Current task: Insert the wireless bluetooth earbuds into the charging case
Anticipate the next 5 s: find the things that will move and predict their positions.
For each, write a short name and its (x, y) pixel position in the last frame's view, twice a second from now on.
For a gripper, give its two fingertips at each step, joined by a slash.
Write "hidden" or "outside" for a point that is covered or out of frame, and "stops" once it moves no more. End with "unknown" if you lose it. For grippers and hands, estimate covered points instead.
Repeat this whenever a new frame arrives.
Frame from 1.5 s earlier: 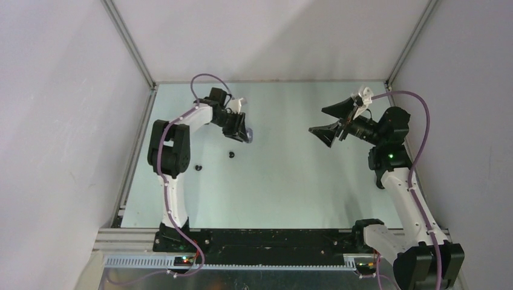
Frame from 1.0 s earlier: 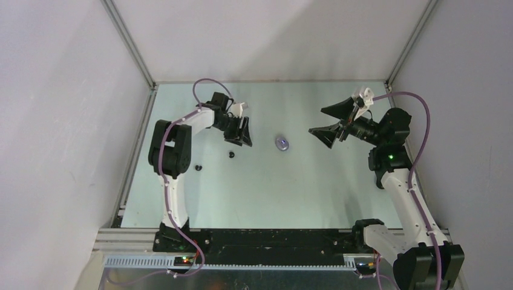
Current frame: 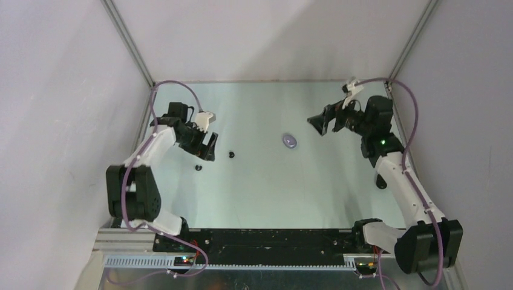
black charging case: (382, 181) (382, 181) (382, 181) hidden hidden (374, 188) (372, 187) (371, 184) stops
robot's right gripper: (309, 119)/(326, 108) (368, 156)/(388, 153) (371, 175)/(391, 170) (365, 193)/(383, 187) (368, 195)/(383, 184) (386, 201)/(399, 185) (386, 201)/(397, 189) (365, 187)/(373, 175) (353, 168)/(362, 157) (386, 173)/(399, 166) (379, 182)/(388, 177)

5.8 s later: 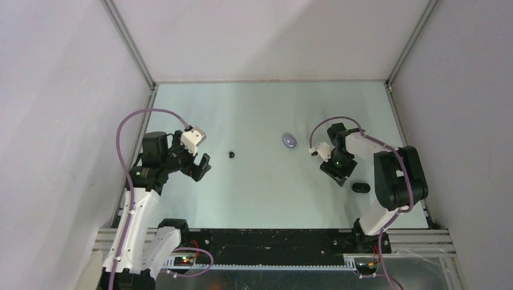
robot's right gripper: (341, 185)/(347, 176) (359, 188)/(368, 172) (356, 196)/(362, 179) (354, 189)/(358, 173) (360, 189)/(366, 176) (340, 180)/(342, 171) (332, 169)/(338, 152) (365, 179)/(369, 159) (361, 187)/(367, 169) (362, 183)/(366, 171) (326, 176)/(328, 165)

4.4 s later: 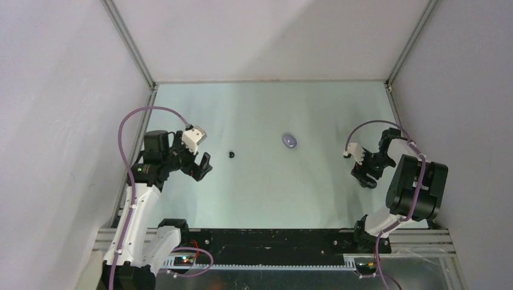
black charging case: (368, 182) (367, 180) (367, 179) (367, 179) (367, 179) (366, 179) (359, 176) (311, 163) (303, 166) (298, 169) (295, 172)
robot's left gripper: (195, 152)/(211, 167) (194, 152)/(211, 167) (193, 152)/(211, 166) (194, 152)/(211, 166) (194, 152)/(211, 167) (195, 152)/(212, 167) (195, 152)/(212, 167) (195, 152)/(212, 167) (194, 153)/(211, 167) (195, 153)/(212, 167) (204, 144)/(219, 159)
robot's right gripper: (362, 185)/(367, 171) (338, 179)/(340, 169) (339, 171)/(345, 154) (369, 172)/(376, 153) (367, 187)/(371, 169) (365, 190)/(369, 173) (356, 181)/(358, 173) (308, 166)/(311, 159) (292, 173)/(300, 163) (296, 165)/(305, 159) (296, 168)/(303, 164)

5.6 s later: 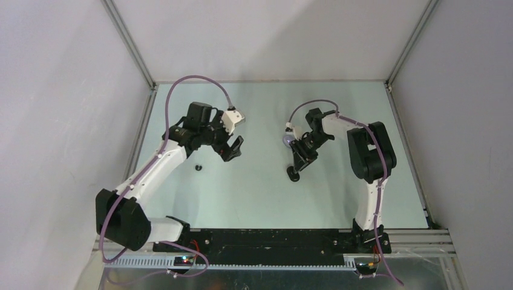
black charging case: (293, 174) (291, 175) (289, 177) (288, 175) (290, 159) (285, 140) (277, 146) (277, 150) (277, 152) stops
robot's left gripper: (229, 136)/(241, 153) (233, 139)/(245, 156) (236, 141)/(248, 158) (236, 142)/(248, 159) (249, 148)/(256, 165) (268, 146)/(268, 162) (278, 153)/(277, 167) (278, 159)/(277, 167) stops
robot's right gripper: (294, 172)/(299, 170) (291, 173)/(296, 172) (288, 175)/(292, 174) (286, 177)/(288, 176) (289, 157)/(290, 156) (285, 136)/(286, 134) (275, 148)/(275, 145) (276, 151)/(276, 148) (276, 153)/(276, 150) stops

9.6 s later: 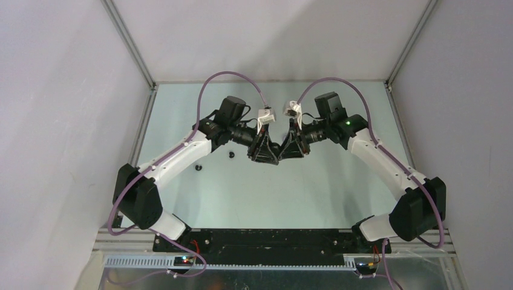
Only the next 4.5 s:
black charging case: (274, 151) (274, 152) (274, 154) (275, 155) (276, 154) (276, 152) (259, 143) (218, 128) (211, 134) (212, 134)
robot's left gripper: (279, 156)/(279, 163) (278, 159)/(278, 163) (278, 161)/(278, 165) (278, 162)/(278, 165) (278, 162)/(278, 166) (278, 163)/(277, 167) (263, 146)/(263, 150) (221, 134)/(223, 138) (214, 139)/(217, 143) (215, 139)/(217, 144)
robot's right gripper: (278, 156)/(278, 152) (277, 158)/(277, 154) (279, 159)/(280, 149) (279, 160)/(280, 143) (278, 157)/(282, 140) (286, 148)/(292, 132) (296, 134)/(304, 118) (255, 130)/(263, 120) (241, 149)/(249, 148) (231, 151)/(237, 151)

